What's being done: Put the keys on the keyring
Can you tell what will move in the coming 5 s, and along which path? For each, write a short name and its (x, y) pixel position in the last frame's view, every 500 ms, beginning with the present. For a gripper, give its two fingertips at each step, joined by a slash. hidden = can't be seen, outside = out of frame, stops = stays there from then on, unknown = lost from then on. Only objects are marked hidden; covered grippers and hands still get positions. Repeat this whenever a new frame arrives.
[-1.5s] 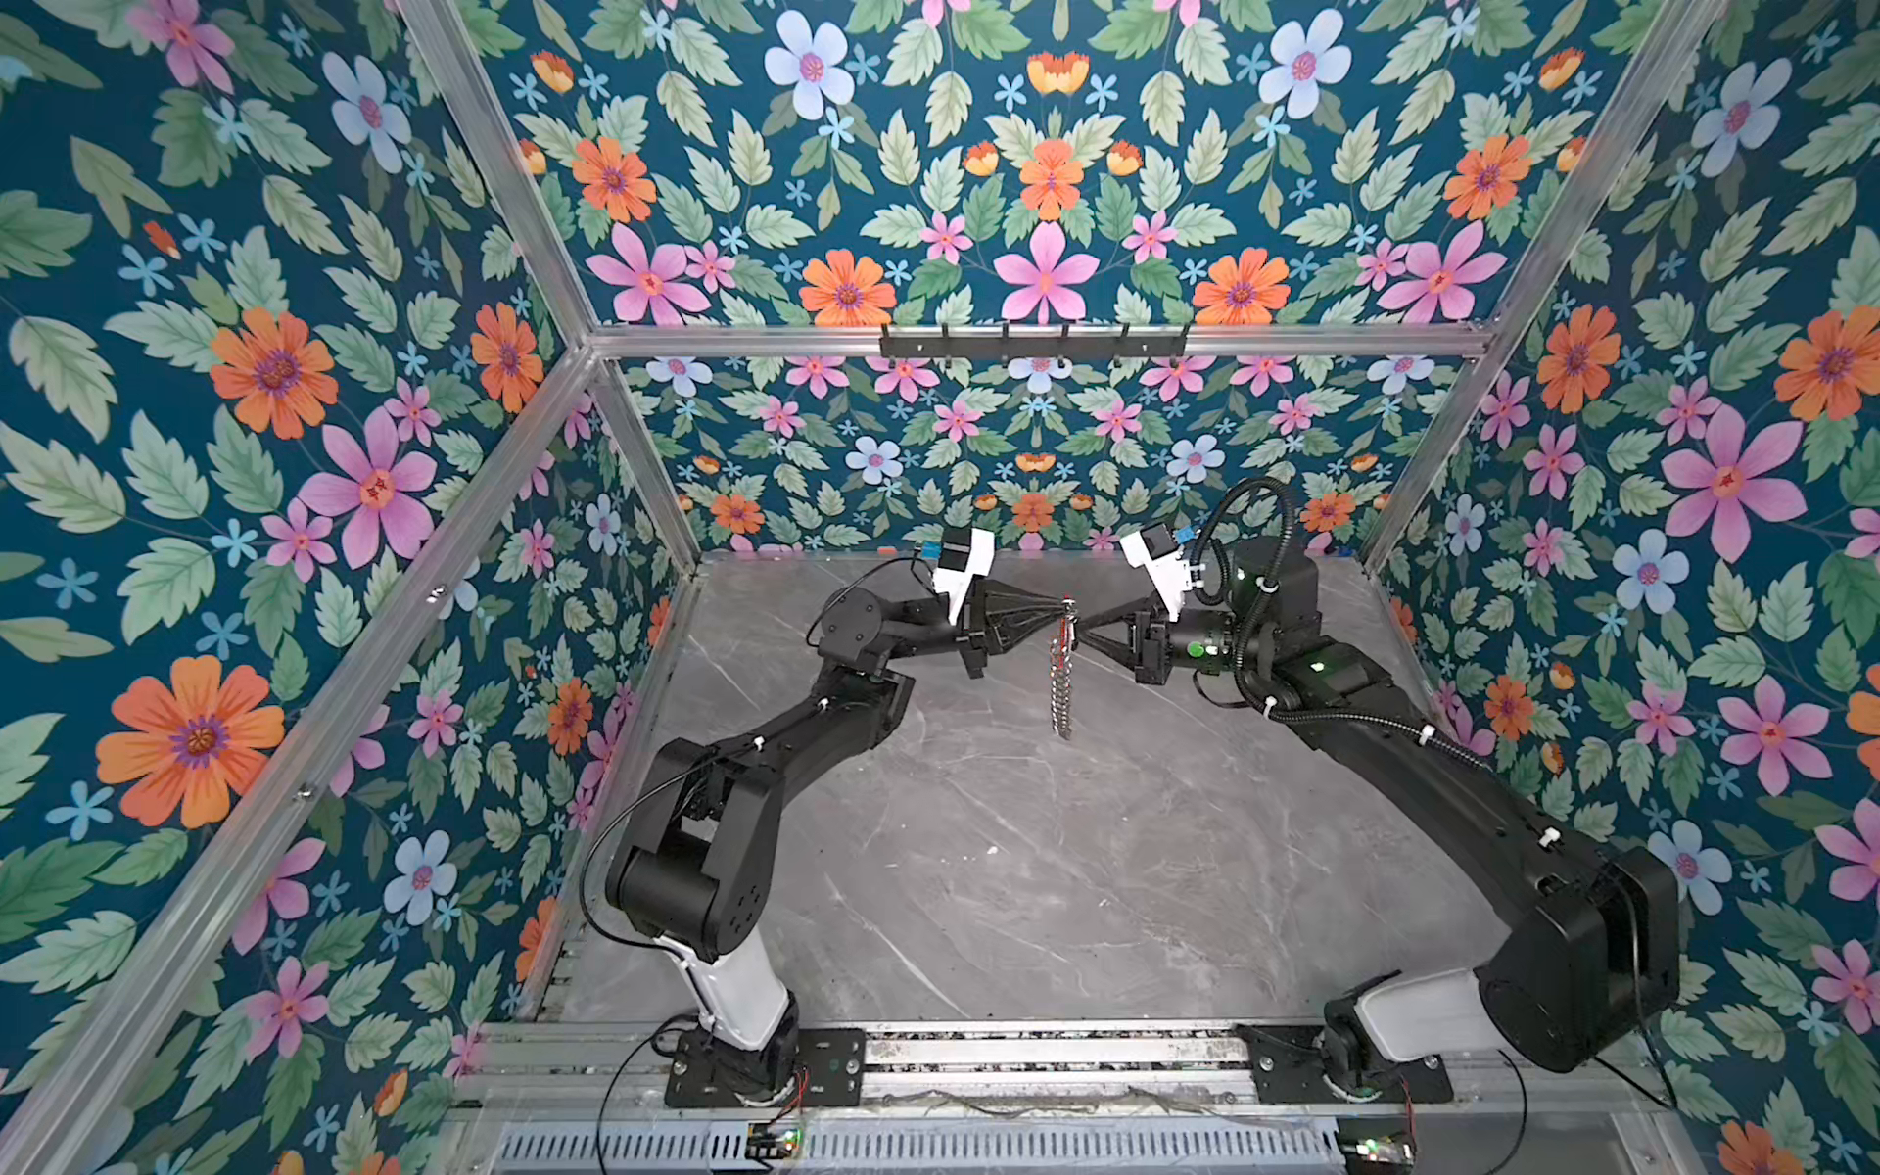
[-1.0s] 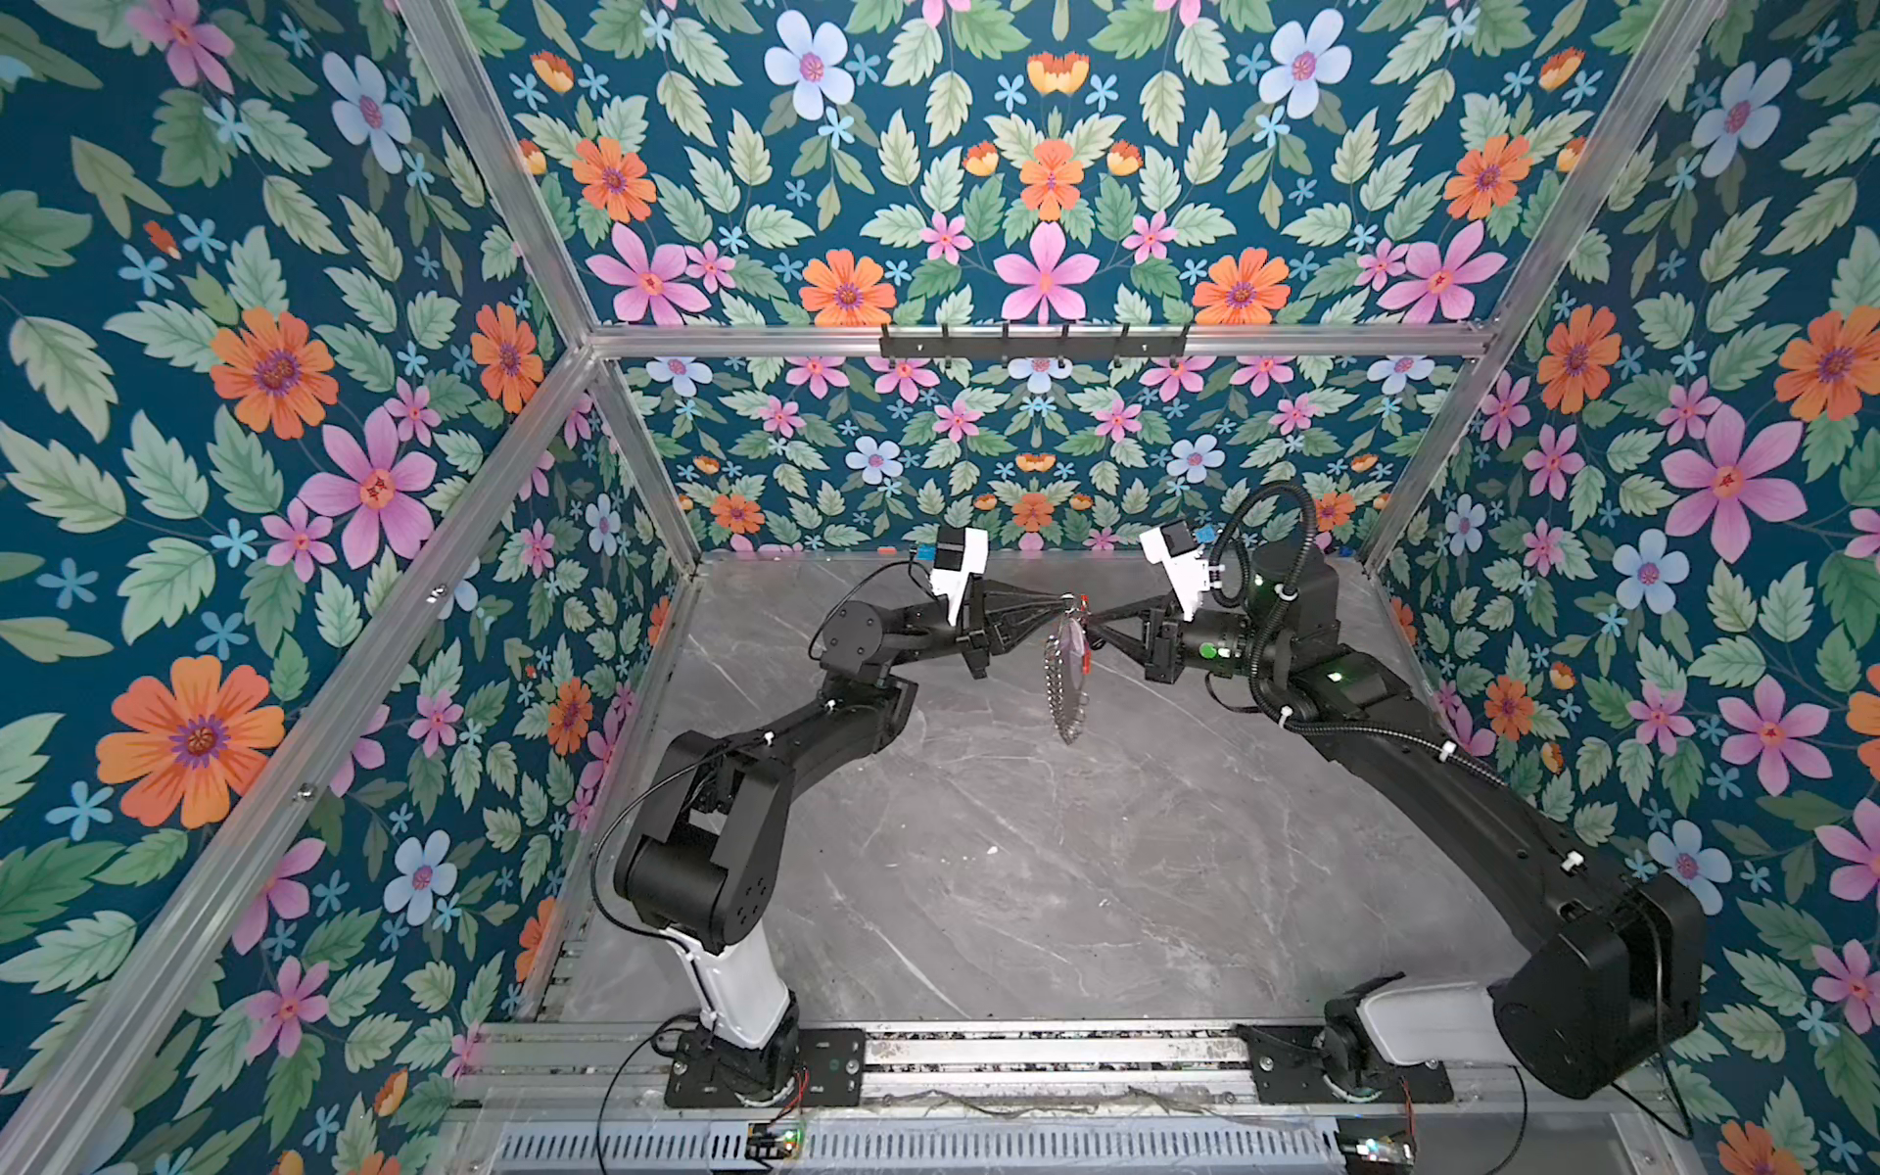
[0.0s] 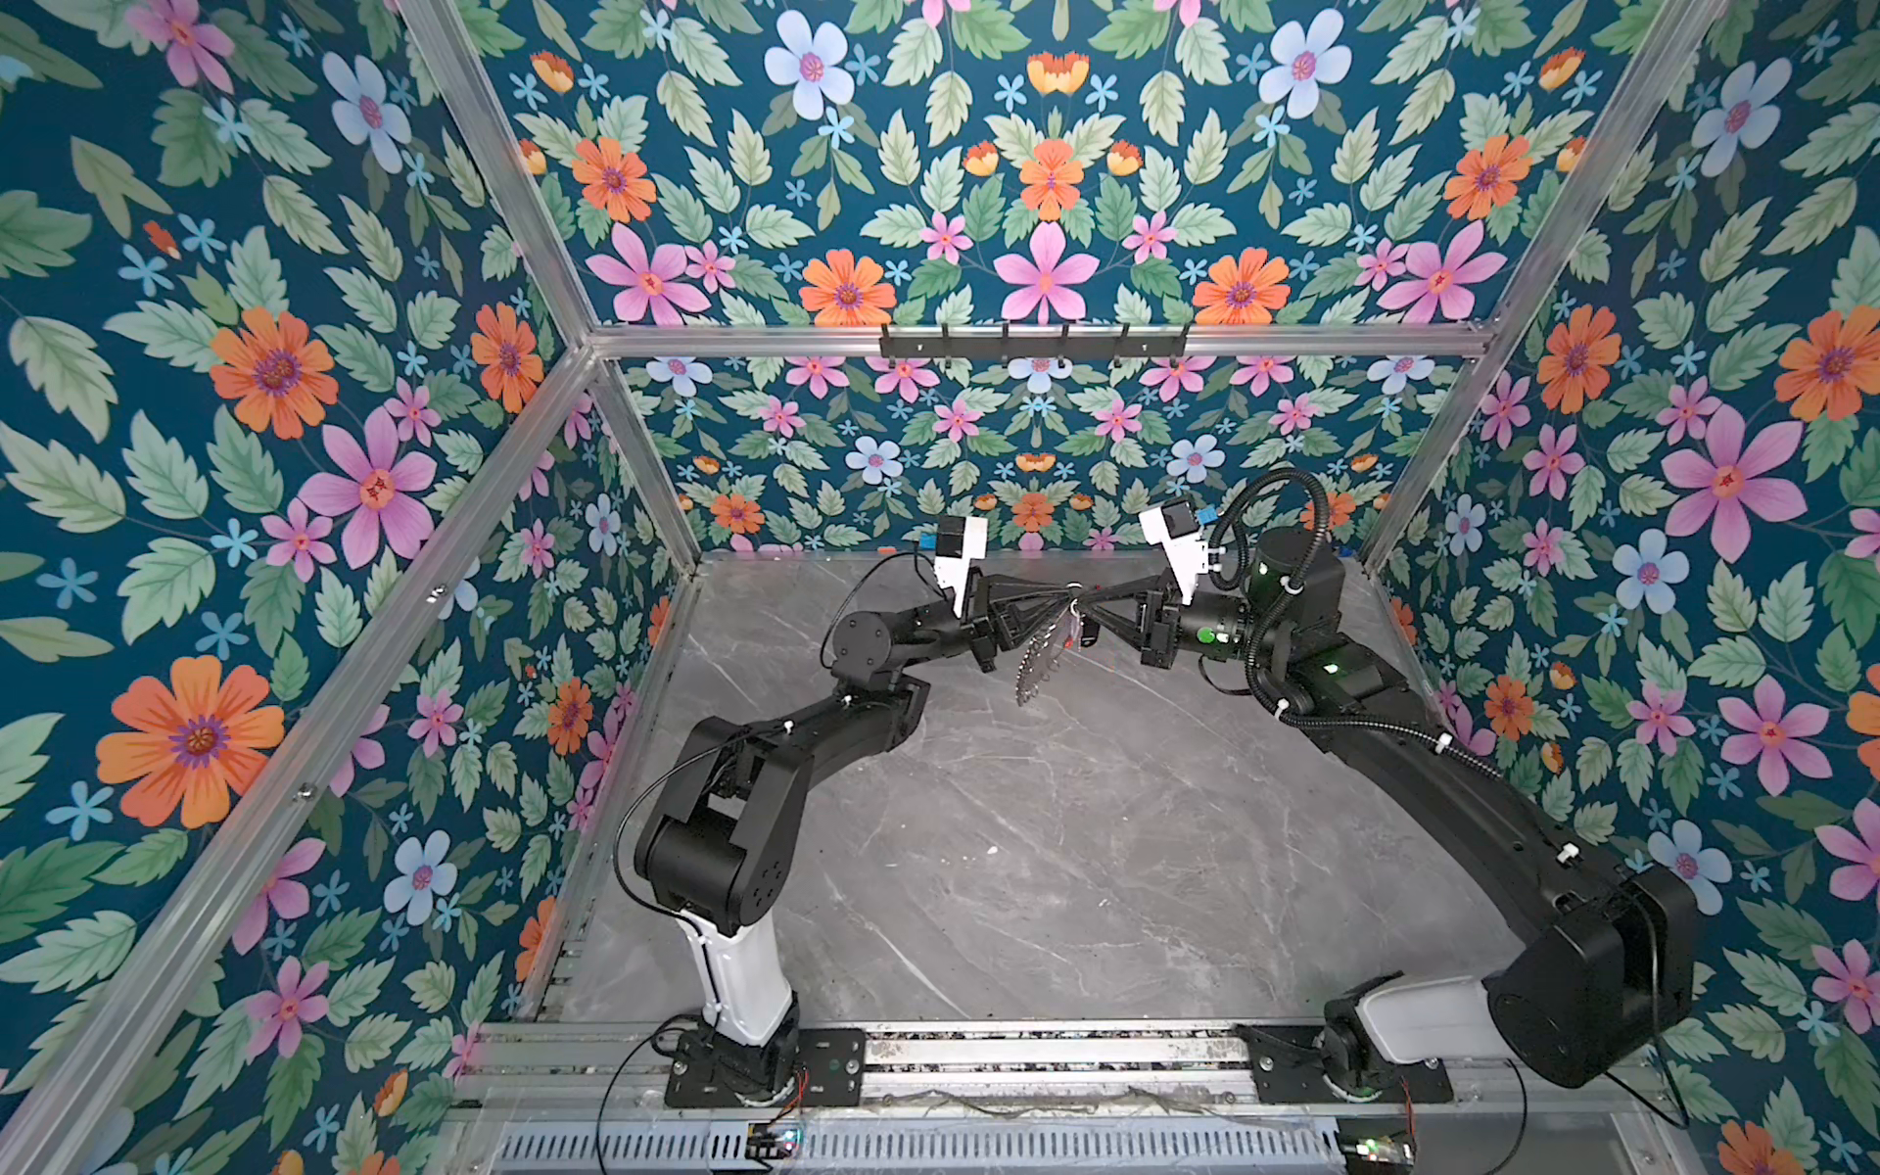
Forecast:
metal keyring plate with red handle: (1049, 646) (1065, 662) (1081, 679) (1069, 687) (1059, 690) (1060, 692) (1063, 693) (1052, 705) (1063, 695) (1075, 684) (1047, 676)
key with lilac tag: (1072, 626) (1075, 633) (1078, 640) (1083, 659) (1075, 663) (1071, 665) (1069, 667) (1069, 673) (1075, 666) (1081, 658) (1073, 642)
robot's left gripper: (1070, 593)/(1070, 593) (1070, 595)/(1070, 599) (1047, 595)/(1048, 602) (1066, 614)/(1068, 625) (1061, 610)/(1065, 636) (1065, 616)/(1067, 636) (1071, 637)/(1071, 638) (1068, 647)/(1068, 647) (1071, 628)/(1071, 628) stops
robot's right gripper: (1079, 602)/(1079, 601) (1080, 607)/(1080, 607) (1083, 624)/(1083, 624) (1082, 641)/(1082, 641) (1080, 649)/(1080, 649) (1078, 651)/(1078, 651) (1077, 647)/(1077, 647) (1076, 652)/(1076, 652) (1078, 637)/(1086, 628) stops

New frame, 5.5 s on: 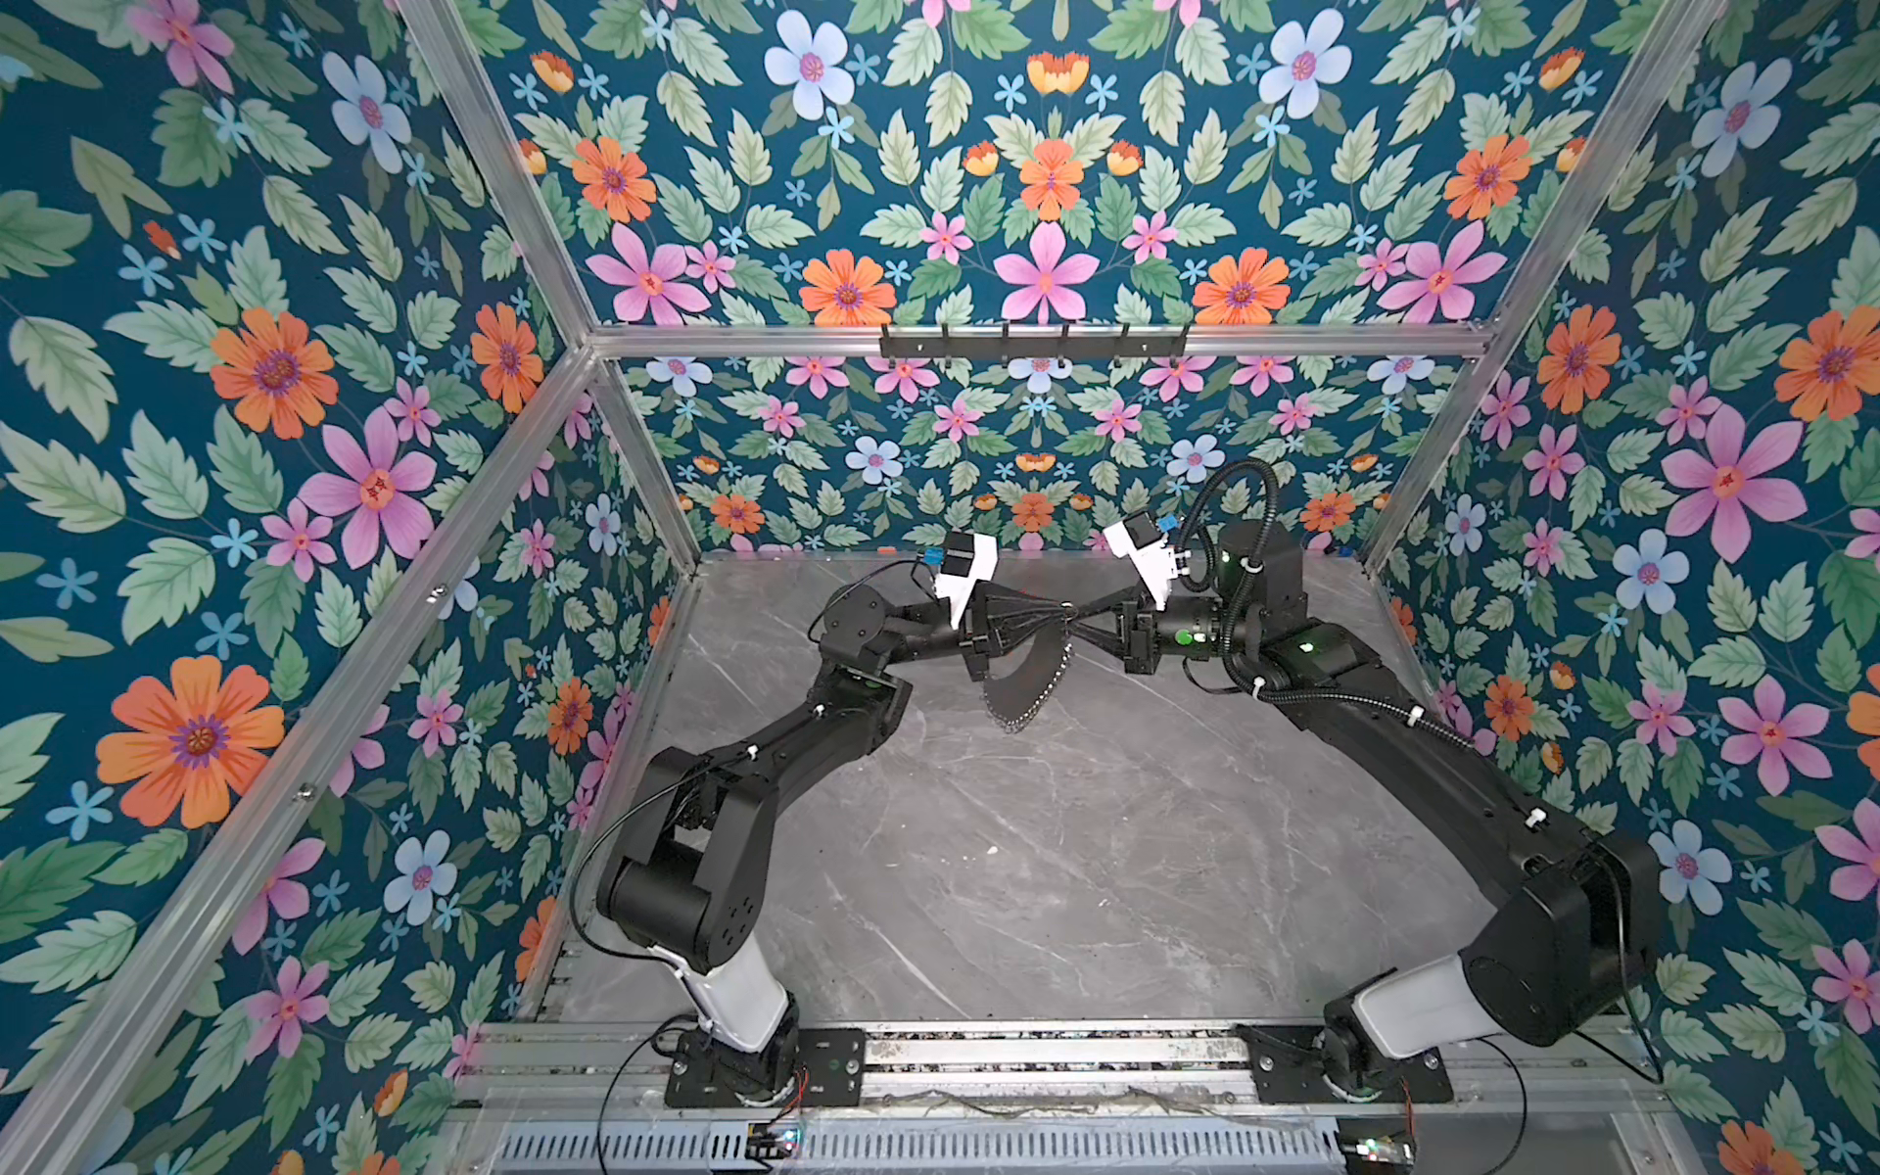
metal keyring plate with red handle: (1025, 670) (1049, 681) (1057, 679) (1054, 675) (1054, 669) (1054, 664) (1057, 674) stops
key with lilac tag: (1069, 620) (1073, 625) (1072, 632) (1070, 634) (1073, 633) (1075, 632) (1075, 645) (1075, 658) stops
robot's right gripper: (1060, 622)/(1060, 622) (1076, 625)/(1076, 624) (1103, 617)/(1113, 610) (1086, 609)/(1094, 600) (1074, 607)/(1078, 602) (1083, 604)/(1093, 593) (1075, 602)/(1076, 601) (1079, 624)/(1079, 624) (1078, 638)/(1078, 638) stops

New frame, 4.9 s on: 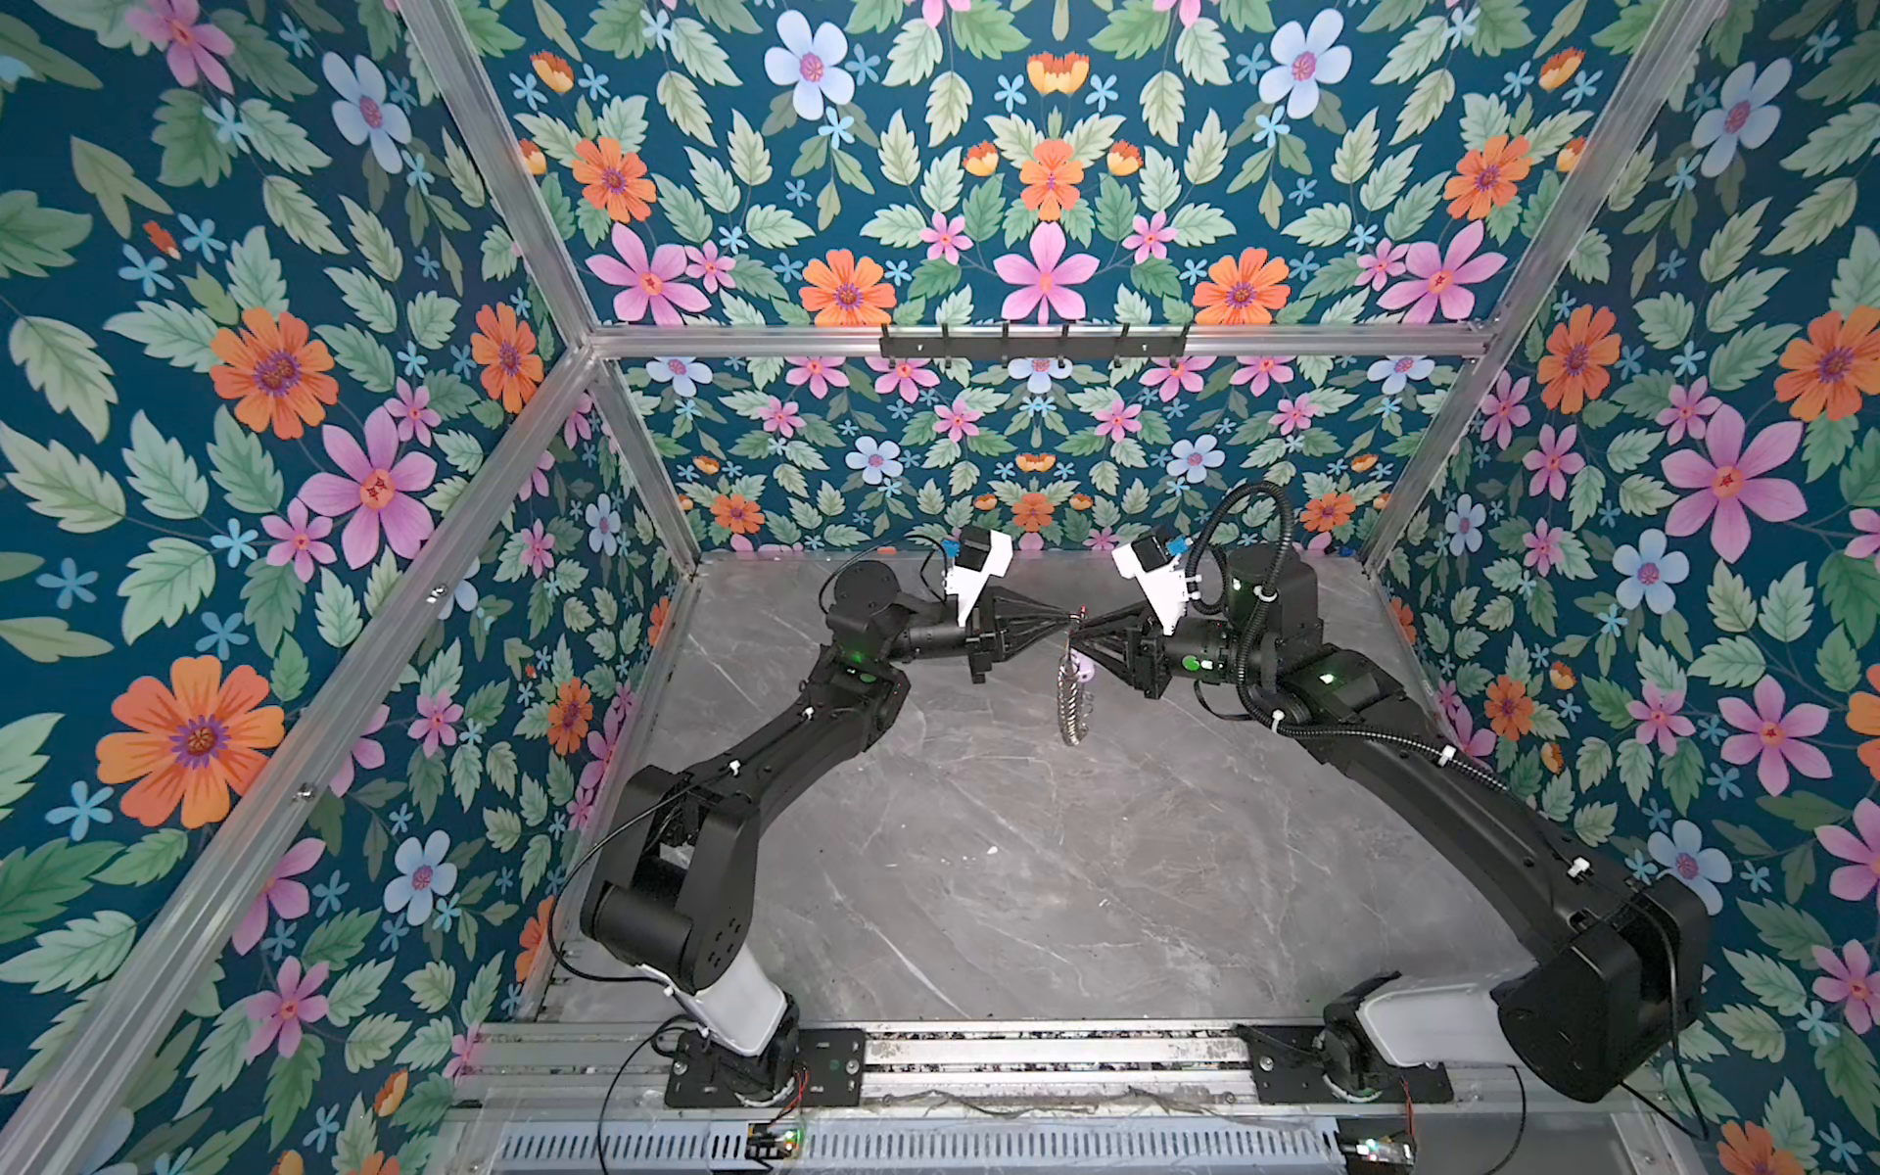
metal keyring plate with red handle: (1072, 687) (1060, 664) (1053, 649) (1071, 676) (1054, 668) (1073, 658) (1129, 683) (1137, 703) (1123, 715) stops
key with lilac tag: (1081, 664) (1076, 648) (1075, 634) (1088, 629) (1087, 631) (1091, 653) (1119, 698) (1117, 718) (1100, 729) (1093, 743) (1093, 743)
robot's left gripper: (1069, 618)/(1069, 618) (1063, 601)/(1063, 601) (1062, 594)/(1062, 594) (1062, 598)/(1062, 598) (1060, 601)/(1060, 601) (1112, 635)/(1112, 635) (1143, 669)/(1143, 669) (1080, 702)/(1080, 702) (1050, 712)/(1063, 722) (949, 678)/(1007, 699) (897, 698)/(963, 718)
robot's right gripper: (1071, 638)/(1079, 630) (1065, 640)/(1071, 633) (1080, 631)/(1081, 630) (1093, 629)/(1094, 628) (1093, 642)/(1106, 631) (1152, 654)/(1171, 650) (1225, 653)/(1246, 657) (1201, 661)/(1224, 665) (1201, 654)/(1264, 670) (1297, 694)/(1364, 733) (1273, 694)/(1344, 713)

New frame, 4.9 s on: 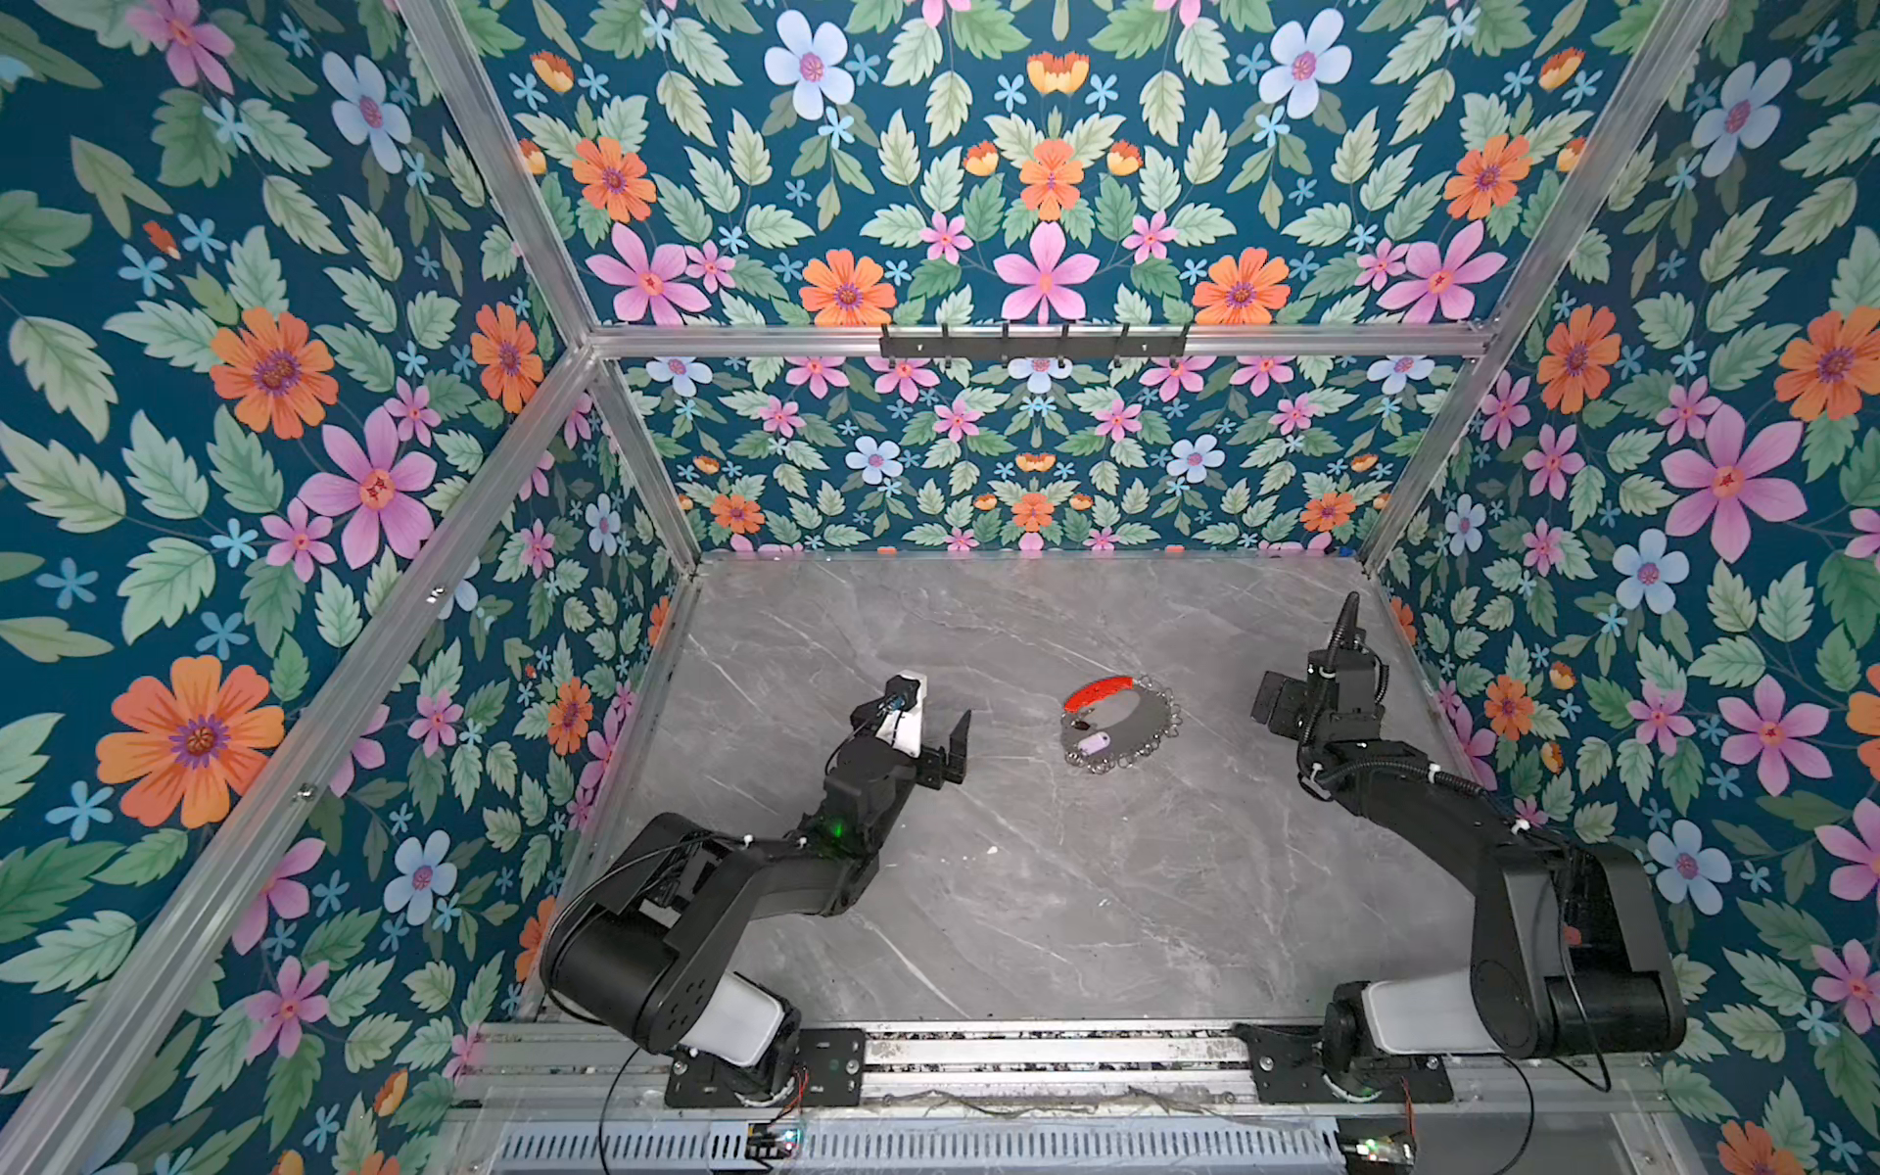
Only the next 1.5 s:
robot's left gripper: (900, 696)/(966, 716) (856, 691)/(926, 703) (753, 709)/(826, 706) (738, 712)/(809, 703)
robot's right gripper: (1272, 690)/(1342, 711) (1266, 746)/(1336, 761) (1261, 719)/(1331, 731) (1261, 719)/(1331, 730)

